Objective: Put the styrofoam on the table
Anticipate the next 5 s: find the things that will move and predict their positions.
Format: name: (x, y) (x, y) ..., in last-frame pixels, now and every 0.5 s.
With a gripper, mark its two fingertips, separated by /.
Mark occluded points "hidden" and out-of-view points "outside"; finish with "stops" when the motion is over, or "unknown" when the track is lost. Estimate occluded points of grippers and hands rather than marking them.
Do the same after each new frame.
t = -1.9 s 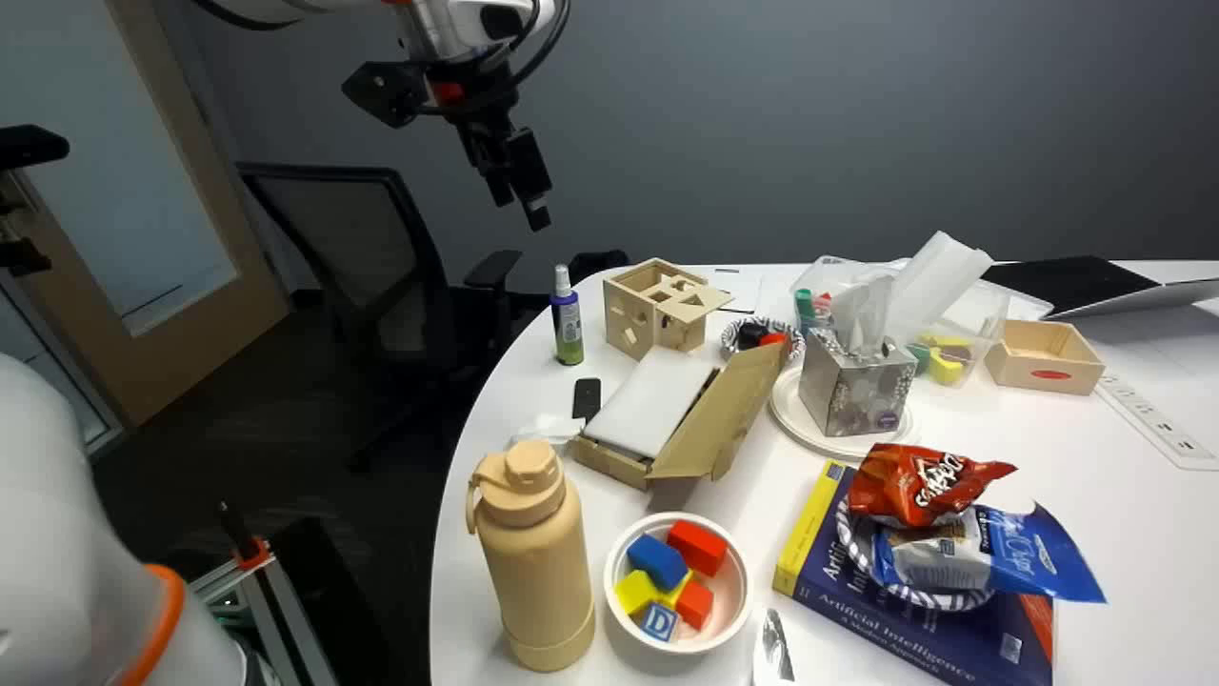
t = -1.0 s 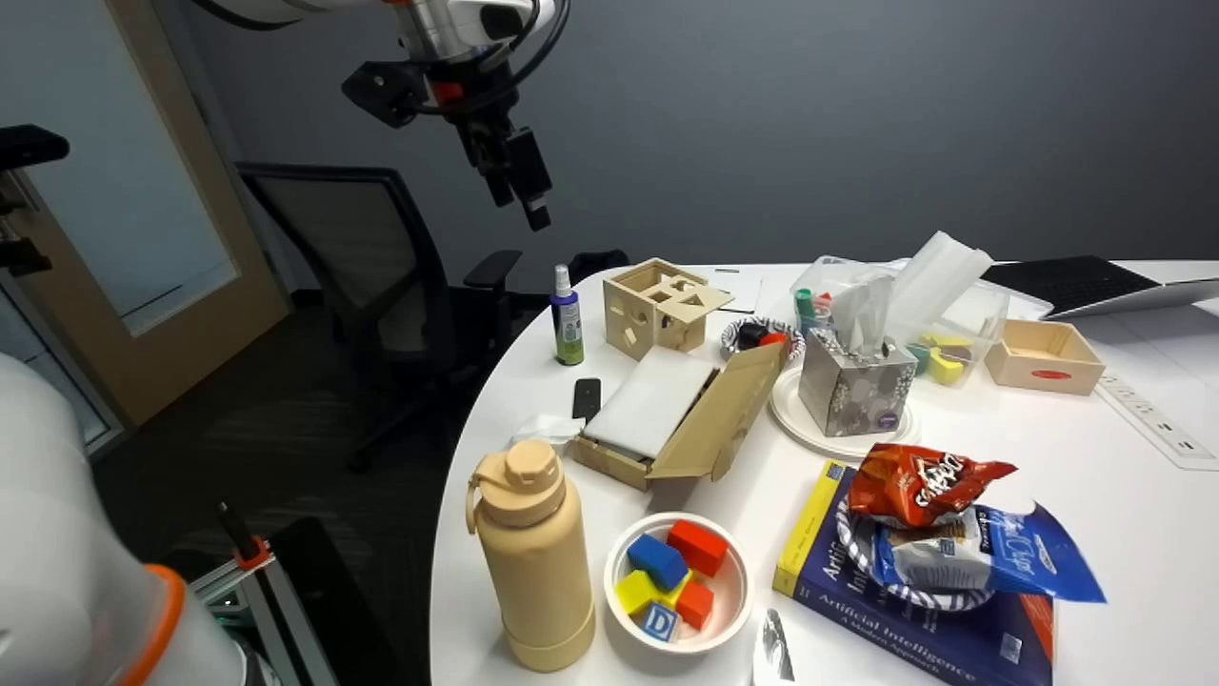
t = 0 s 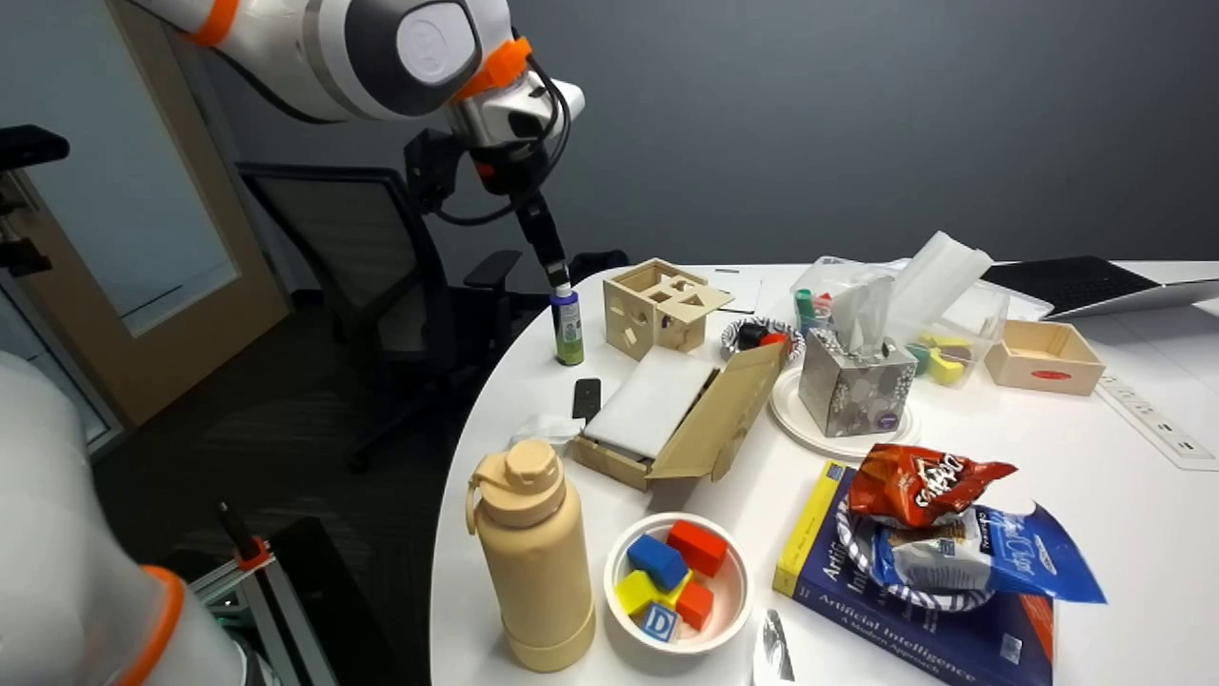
gripper: (562, 281)/(545, 247) (585, 332)/(582, 288) (593, 378)/(600, 327) (587, 407)/(598, 357) (575, 413)/(590, 362) (598, 407)/(611, 356) (613, 419)/(624, 370) (615, 436)/(627, 388) (620, 447)/(634, 400) stops

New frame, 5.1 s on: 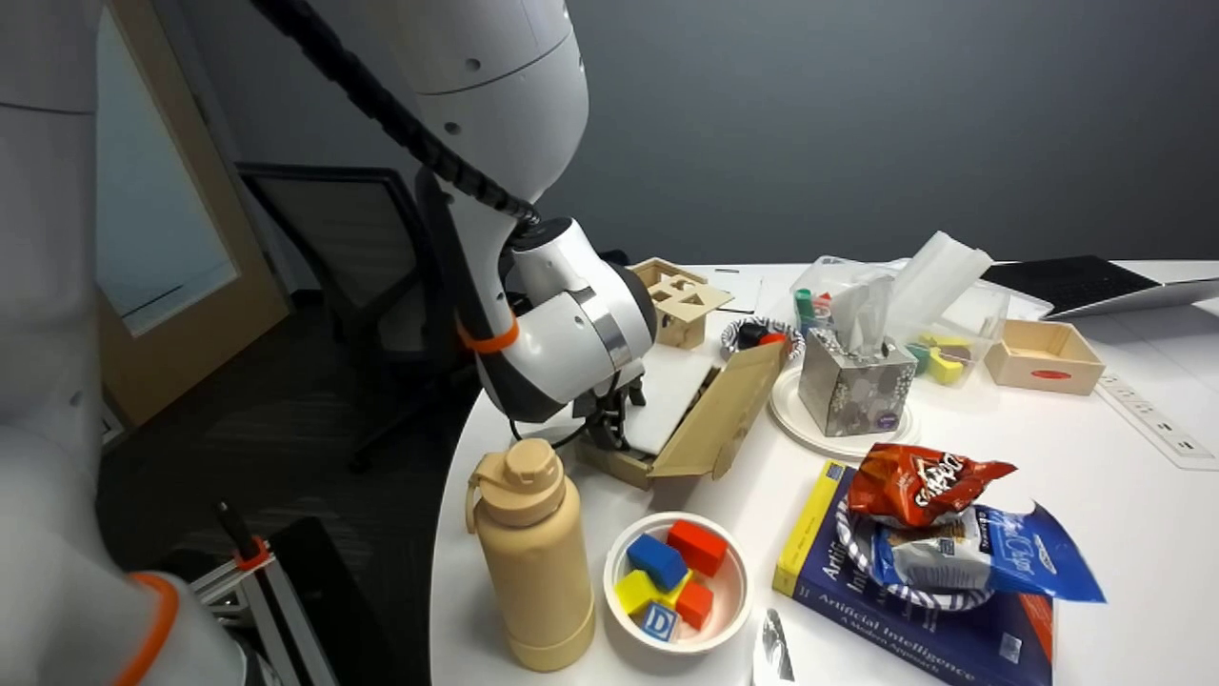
white styrofoam sheet: (651, 396) (661, 388) (665, 375) (665, 352) (666, 328) (655, 301) (619, 265) (578, 305) (543, 359) (523, 380) (544, 385)
gripper: (624, 447)/(638, 405) (636, 432)/(643, 408) (646, 411)/(648, 406) (650, 383)/(651, 379) (648, 336)/(649, 332) (629, 281)/(629, 276) (589, 256)/(589, 251) (552, 294)/(551, 289) (517, 349)/(518, 344) (495, 383)/(496, 378) (516, 397)/(518, 392)

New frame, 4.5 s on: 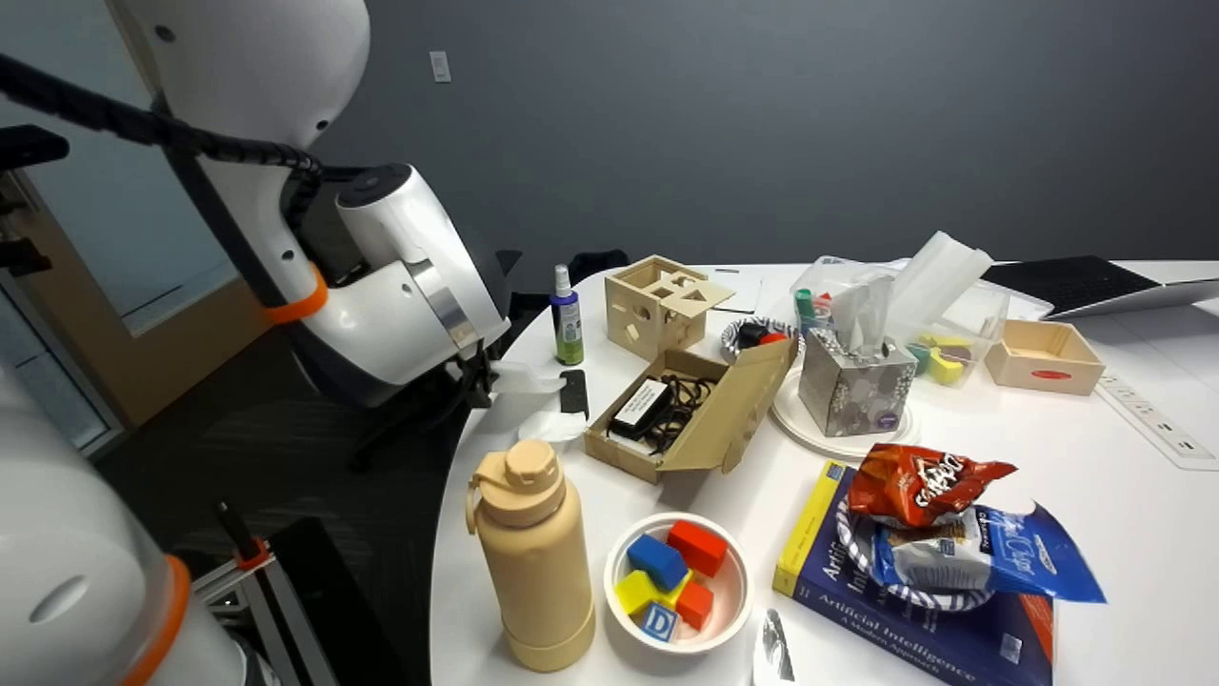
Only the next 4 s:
white styrofoam sheet: (522, 379) (542, 384) (561, 380) (566, 323) (543, 358) (538, 371) (541, 383) (547, 395) (545, 404)
small flat black object: (573, 393) (591, 398) (606, 402) stops
gripper: (496, 380)/(497, 376) (513, 397)/(514, 392) (535, 388)/(536, 383) (539, 309)/(539, 304) (517, 343)/(518, 339) (501, 376)/(502, 371) (515, 380)/(519, 369) (500, 421)/(518, 382) (482, 428)/(498, 380)

